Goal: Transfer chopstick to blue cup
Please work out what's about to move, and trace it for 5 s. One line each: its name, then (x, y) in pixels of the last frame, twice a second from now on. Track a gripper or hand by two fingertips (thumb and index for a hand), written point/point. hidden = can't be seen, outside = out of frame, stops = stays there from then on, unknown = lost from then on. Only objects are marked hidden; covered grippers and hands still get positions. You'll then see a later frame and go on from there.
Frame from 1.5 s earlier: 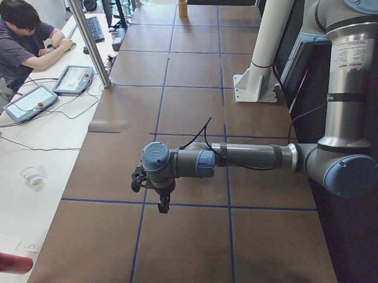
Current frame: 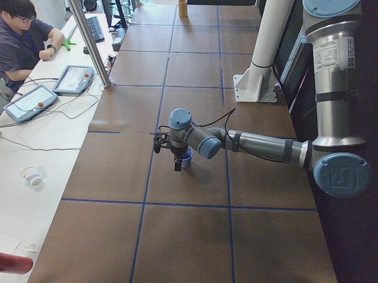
blue cup: (186, 157) (186, 157) (186, 157) (186, 157) (186, 155) (186, 140) (187, 125) (187, 90) (188, 81) stops
robot's left gripper: (178, 169)/(179, 153) (180, 168)/(182, 153) (181, 171)/(182, 156) (181, 171)/(182, 156) (182, 167)/(183, 156) (187, 156)/(187, 156) (188, 132)/(188, 131) (188, 92)/(188, 92) (189, 79)/(189, 79) (190, 82)/(190, 81) (191, 84)/(191, 83)

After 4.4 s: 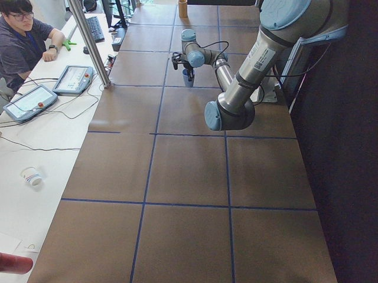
hand on the left: outside outside outside outside outside outside outside (25, 77)/(24, 82) (19, 80)/(18, 84) (15, 81)/(13, 85) (16, 75)/(16, 79)
hand on the right: (44, 56)/(45, 60) (44, 56)/(45, 60) (44, 56)/(45, 60) (44, 56)/(45, 60) (44, 56)/(45, 60) (44, 56)/(45, 60) (42, 57)/(45, 61) (41, 56)/(43, 60) (35, 49)/(38, 53) (30, 45)/(33, 48) (26, 51)/(28, 54)
robot's left gripper: (190, 81)/(190, 81) (191, 83)/(191, 83) (191, 87)/(190, 81) (192, 85)/(189, 75) (196, 82)/(194, 71) (185, 85)/(183, 73) (169, 106)/(170, 94) (164, 123)/(167, 109) stops
robot's right gripper: outside outside outside outside outside outside (189, 1)/outside outside outside outside (176, 0)/outside

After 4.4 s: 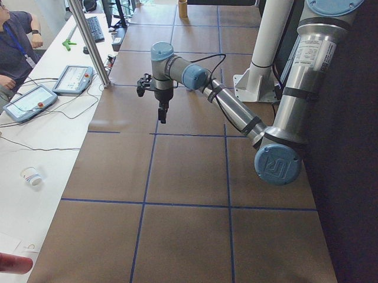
hand on the left: (14, 82)/(13, 86) (16, 76)/(15, 80) (18, 70)/(17, 74) (14, 66)/(14, 70) (5, 66)/(5, 70) outside outside outside outside outside outside
hand on the right: (31, 44)/(34, 47) (27, 50)/(29, 53) (22, 56)/(25, 59) (14, 57)/(18, 60) (5, 56)/(8, 59) outside outside outside outside outside outside
robot's right gripper: outside (176, 0)/outside outside outside outside outside outside outside outside (166, 21)/(167, 21) (173, 41)/(173, 40)

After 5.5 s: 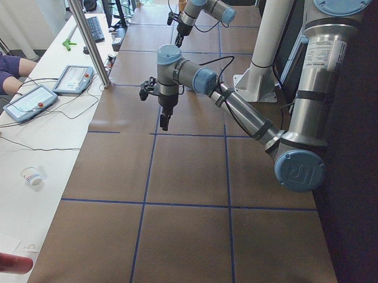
pink chopstick: (184, 56) hidden hidden hidden hidden hidden (183, 74) stops
robot's left gripper: (165, 130)/(170, 116) (167, 132)/(171, 117) (167, 132)/(172, 118) (167, 132)/(171, 117) (170, 142)/(174, 126) (172, 164)/(177, 147) (169, 194)/(173, 174) (178, 207)/(181, 186) (175, 209)/(177, 188) stops
robot's right gripper: (174, 53)/(174, 52) (177, 58)/(177, 57) (178, 59)/(178, 52) (177, 44)/(178, 36) (173, 21)/(171, 13) (173, 3)/outside outside (189, 3)/outside stops

